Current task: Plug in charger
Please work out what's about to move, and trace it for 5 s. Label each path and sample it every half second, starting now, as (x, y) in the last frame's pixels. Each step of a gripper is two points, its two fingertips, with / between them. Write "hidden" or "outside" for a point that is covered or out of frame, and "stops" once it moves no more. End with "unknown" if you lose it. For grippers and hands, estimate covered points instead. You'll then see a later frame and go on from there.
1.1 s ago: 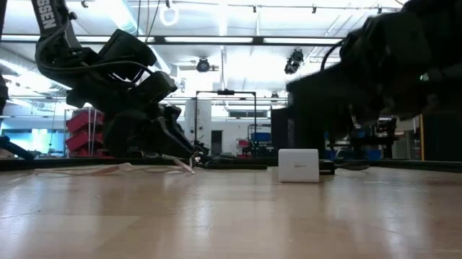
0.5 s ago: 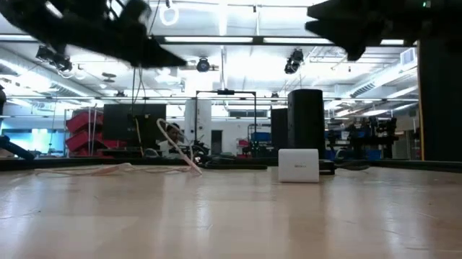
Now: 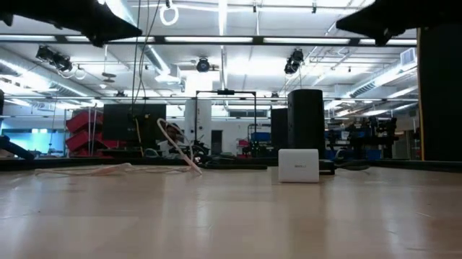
robot's left gripper: (143, 32)/(143, 32) (122, 25)/(122, 25) (125, 57)/(125, 57) (125, 57)/(125, 57) (127, 69)/(127, 69) stops
robot's right gripper: (336, 20)/(336, 20) (339, 37)/(339, 37) (344, 58)/(344, 58) (358, 49)/(358, 49) (357, 76)/(357, 76) stops

